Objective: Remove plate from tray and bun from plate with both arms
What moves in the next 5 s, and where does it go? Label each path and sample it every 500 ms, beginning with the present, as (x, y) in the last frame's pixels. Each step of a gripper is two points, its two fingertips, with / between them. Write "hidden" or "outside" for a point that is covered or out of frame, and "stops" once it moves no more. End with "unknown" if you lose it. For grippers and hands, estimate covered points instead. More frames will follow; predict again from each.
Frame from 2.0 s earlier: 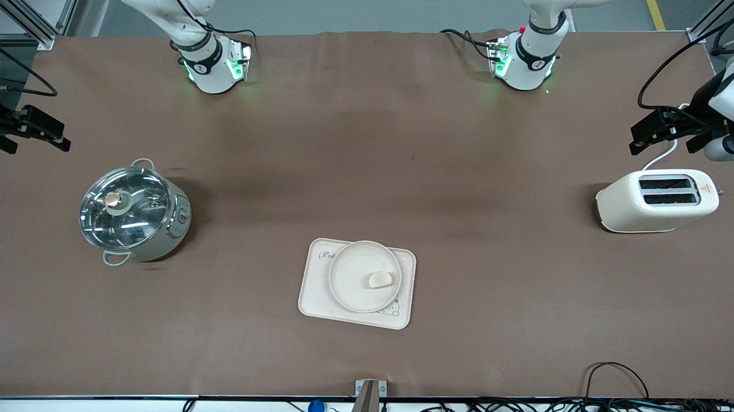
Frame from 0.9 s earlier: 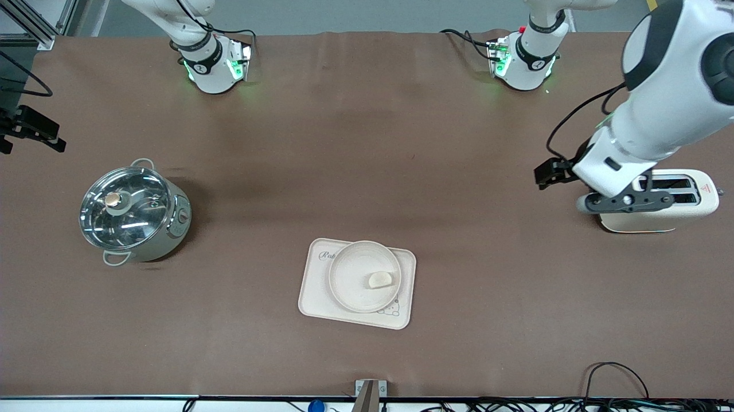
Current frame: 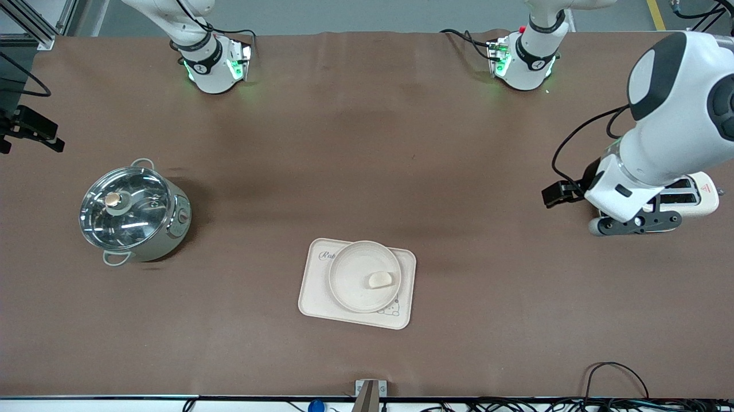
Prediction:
round cream plate: (365, 276) (365, 276) (365, 276) (365, 276) (365, 276) (365, 276) (365, 276) (365, 276) (366, 276) (369, 280) (387, 252)
small pale bun: (380, 279) (380, 279) (380, 279) (380, 279) (380, 279) (380, 279) (380, 279) (380, 279) (381, 279) (382, 297) (401, 272)
robot's left gripper: (548, 204)/(591, 199) (558, 212)/(601, 206) (566, 214)/(610, 209) (561, 213)/(606, 209) (561, 213)/(605, 209) (560, 214)/(604, 210) stops
robot's right gripper: (11, 149)/(61, 148) (11, 149)/(61, 148) (11, 149)/(61, 148) (11, 149)/(61, 148) (21, 155)/(70, 153) (139, 202)/(172, 193) (260, 255)/(287, 255) (303, 277)/(327, 280) (329, 279)/(346, 280) (336, 283)/(337, 283) (353, 263)/(354, 263)

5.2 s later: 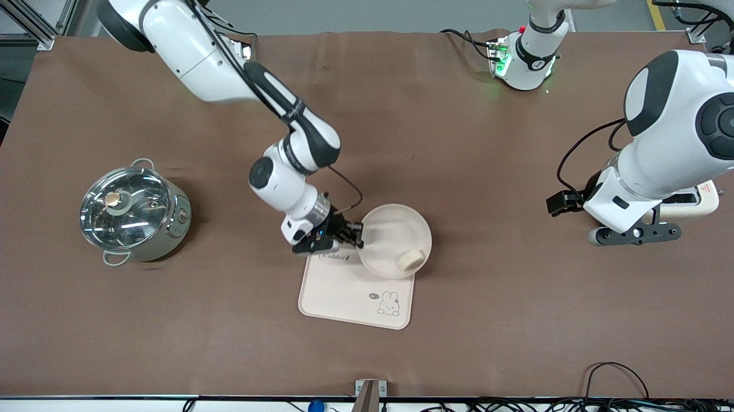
round cream plate: (395, 240) (395, 194) (393, 188) stops
small pale bun: (409, 260) (411, 209) (408, 203) (408, 203) (408, 203) (408, 203) hidden hidden hidden hidden hidden
robot's left gripper: (554, 213)/(598, 209) (552, 212)/(596, 209) (552, 212)/(595, 208) (549, 211)/(592, 208) (488, 193)/(529, 191) (423, 192)/(456, 179) (398, 206)/(423, 189) (398, 208)/(418, 193) (401, 207)/(416, 194) (405, 201)/(408, 199) (407, 205)/(410, 203)
robot's right gripper: (359, 246)/(361, 246) (364, 199)/(365, 199) (356, 197)/(370, 193) (327, 224)/(355, 219) (229, 261)/(262, 259) (107, 243)/(145, 242) (35, 184)/(81, 185) (39, 156)/(84, 157) (34, 156)/(80, 157) (32, 153)/(79, 154) (20, 152)/(69, 154)

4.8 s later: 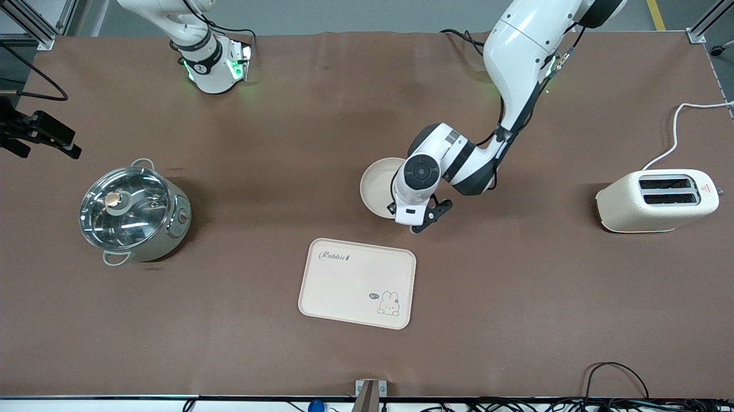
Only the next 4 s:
robot's left gripper: (403, 202)/(405, 201) (437, 220)/(439, 218) (504, 247)/(506, 245) (521, 260)/(526, 254) (517, 274)/(540, 255) (523, 278)/(548, 258) (568, 266)/(600, 249) (614, 210)/(658, 200) (618, 167)/(668, 164)
robot's right gripper: (30, 153)/(77, 154) (13, 150)/(63, 152) (21, 146)/(71, 147) (21, 146)/(71, 147) (21, 146)/(70, 148) (18, 148)/(69, 149) stops

